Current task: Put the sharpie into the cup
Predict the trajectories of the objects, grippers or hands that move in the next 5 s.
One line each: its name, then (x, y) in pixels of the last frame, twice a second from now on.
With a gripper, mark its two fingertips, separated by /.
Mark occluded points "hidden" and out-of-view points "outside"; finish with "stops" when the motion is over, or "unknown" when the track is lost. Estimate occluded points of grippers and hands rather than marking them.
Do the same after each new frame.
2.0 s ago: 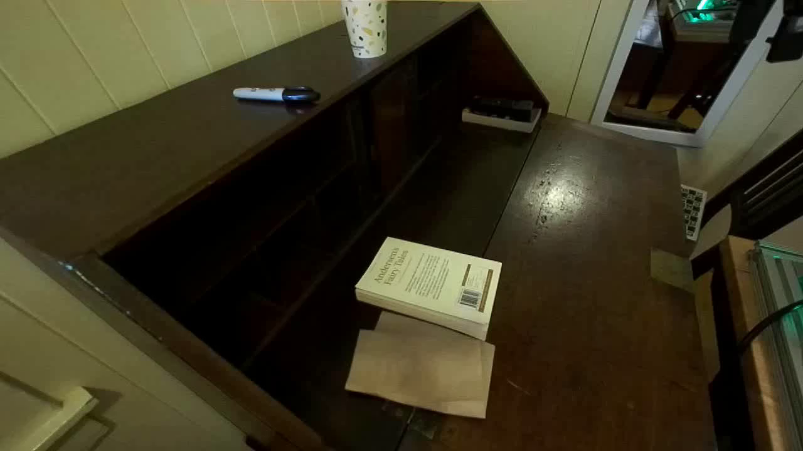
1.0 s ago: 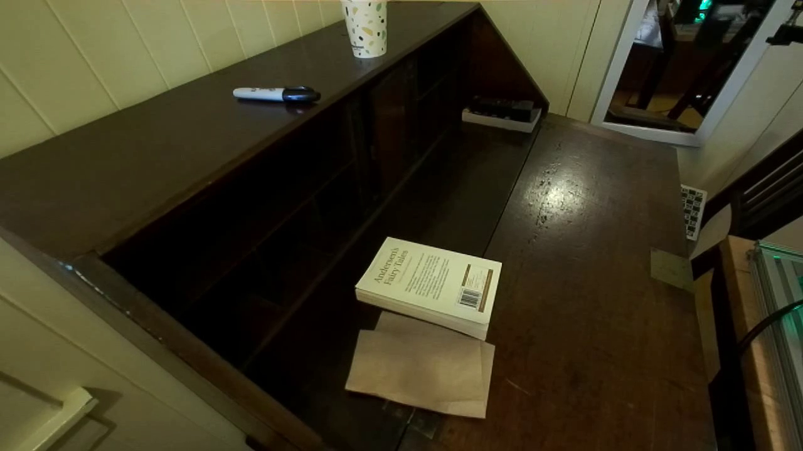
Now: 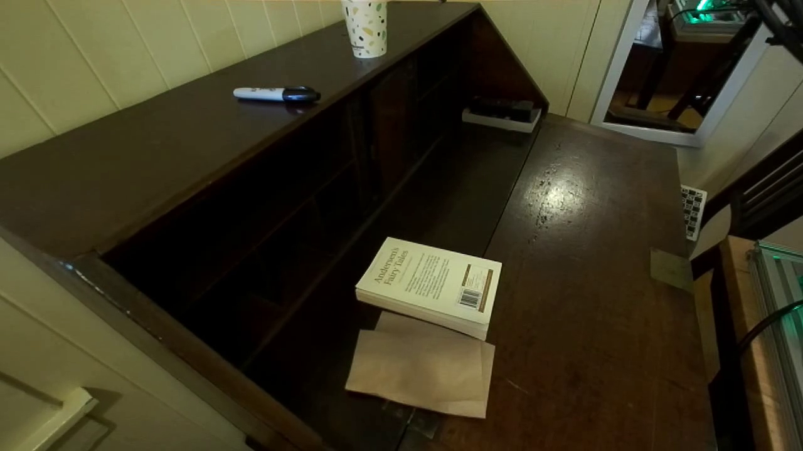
black robot gripper: outside outside outside (362, 16)/(407, 3) (309, 24)/(358, 11) (260, 36)/(313, 22) (230, 63)/(283, 47) (218, 81)/(267, 64) (229, 91)/(261, 76) (241, 98)/(253, 85) (242, 86)/(253, 75)

